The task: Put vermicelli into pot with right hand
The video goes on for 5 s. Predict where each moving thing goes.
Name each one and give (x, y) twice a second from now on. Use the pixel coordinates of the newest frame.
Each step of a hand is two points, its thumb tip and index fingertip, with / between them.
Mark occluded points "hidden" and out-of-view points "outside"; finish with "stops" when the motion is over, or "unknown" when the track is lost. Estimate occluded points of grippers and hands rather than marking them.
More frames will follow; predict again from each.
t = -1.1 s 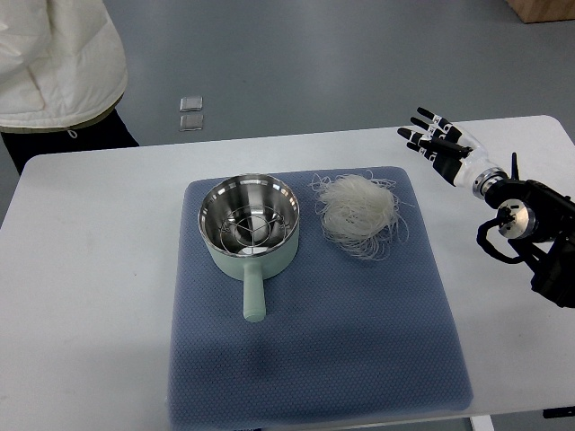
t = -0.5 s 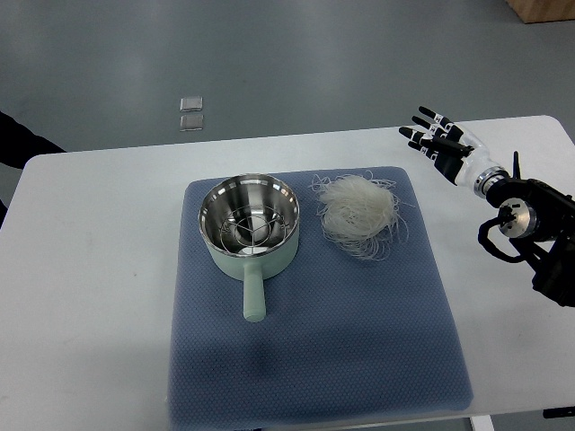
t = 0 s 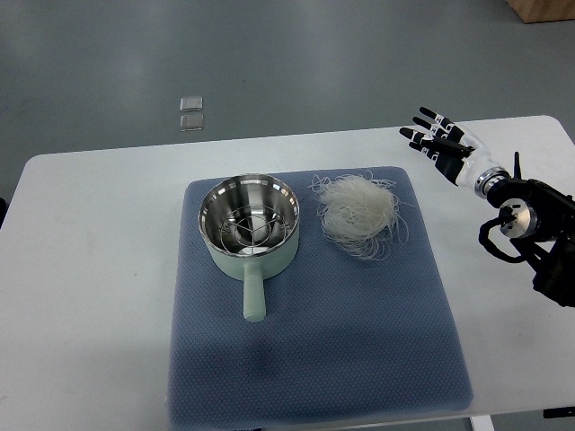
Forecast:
white vermicelli bundle: (358, 213) (358, 213) (358, 213) (358, 213) (358, 213) (362, 217) (349, 165) (291, 144) (242, 195) (245, 215) (245, 215)
black and white robot hand: (424, 142)/(401, 130) (422, 141)/(399, 128) (420, 145)/(396, 134) (398, 168)/(369, 147) (368, 218)/(329, 176) (368, 223)/(340, 191) (349, 150)/(330, 128) (291, 125)/(269, 98) (247, 168)/(217, 136) (311, 141)/(264, 90) (422, 116)/(397, 107)

